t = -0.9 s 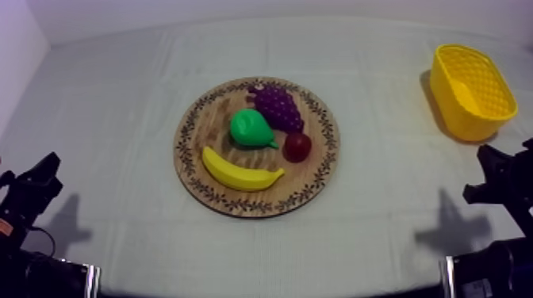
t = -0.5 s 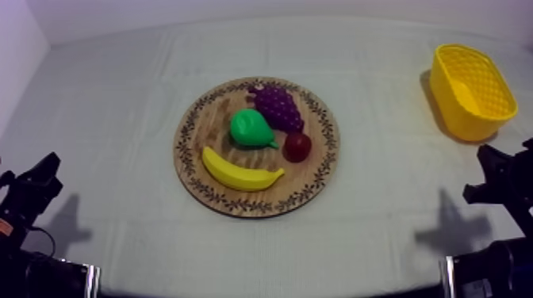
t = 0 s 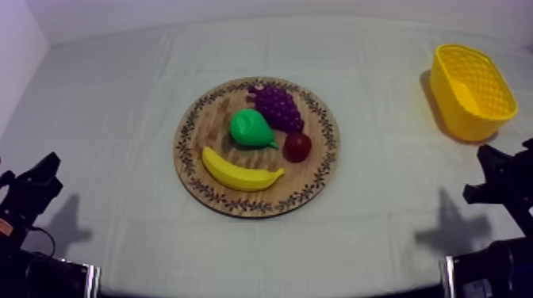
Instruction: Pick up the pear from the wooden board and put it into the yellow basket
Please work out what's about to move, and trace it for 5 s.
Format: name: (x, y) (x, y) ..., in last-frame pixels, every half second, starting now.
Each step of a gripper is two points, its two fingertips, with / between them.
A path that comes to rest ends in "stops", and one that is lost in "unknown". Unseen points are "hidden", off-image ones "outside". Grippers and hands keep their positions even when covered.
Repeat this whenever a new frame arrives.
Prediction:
right gripper: (478, 152)/(484, 146) (478, 152)/(484, 146) (478, 152)/(484, 146) (478, 152)/(484, 146) (482, 146)/(488, 139) (488, 131)/(494, 122) (453, 65)/(457, 52) (365, 32)/(362, 17) (320, 77)/(321, 54) (275, 122)/(280, 92) (258, 139)/(265, 105)

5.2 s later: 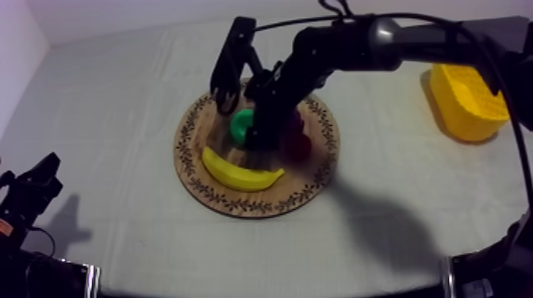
green pear: (252, 129) (252, 129) (257, 126) (307, 21) hidden hidden hidden (474, 94) (469, 103) stops
right gripper: (254, 143)/(262, 108) (249, 148)/(259, 112) (254, 141)/(263, 112) outside outside outside outside (463, 83)/(491, 91) (471, 72)/(500, 82) (482, 79)/(502, 86) (480, 128)/(488, 123)

